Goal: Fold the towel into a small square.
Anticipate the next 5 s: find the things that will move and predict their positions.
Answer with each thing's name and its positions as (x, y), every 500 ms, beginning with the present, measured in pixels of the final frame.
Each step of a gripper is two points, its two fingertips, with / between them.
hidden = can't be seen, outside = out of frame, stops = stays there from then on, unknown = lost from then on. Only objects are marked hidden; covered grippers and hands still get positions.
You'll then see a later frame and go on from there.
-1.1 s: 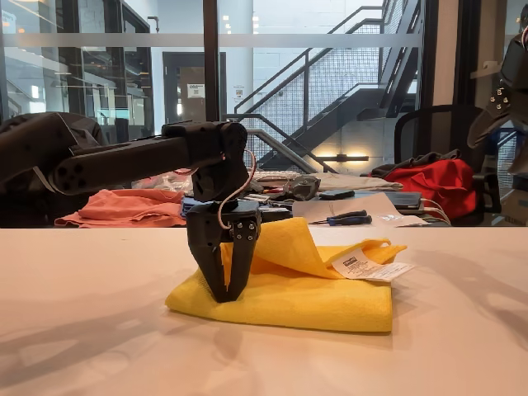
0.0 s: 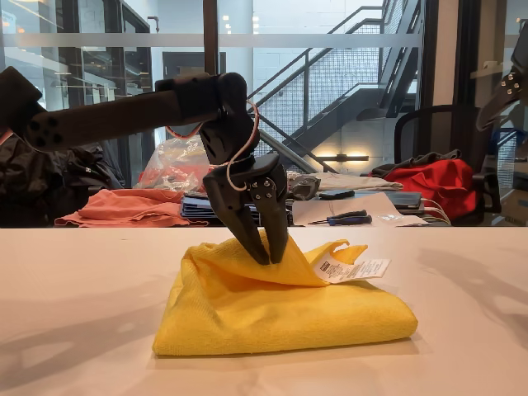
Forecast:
left gripper: (265, 264)/(276, 263) (243, 265)/(265, 261) (196, 238)/(215, 234) (130, 146)/(150, 140) outside outside outside outside outside outside outside
right gripper: (479, 130)/(519, 158) (483, 130)/(522, 158) (475, 130)/(515, 158) (465, 143)/(507, 167) outside outside outside outside outside outside outside

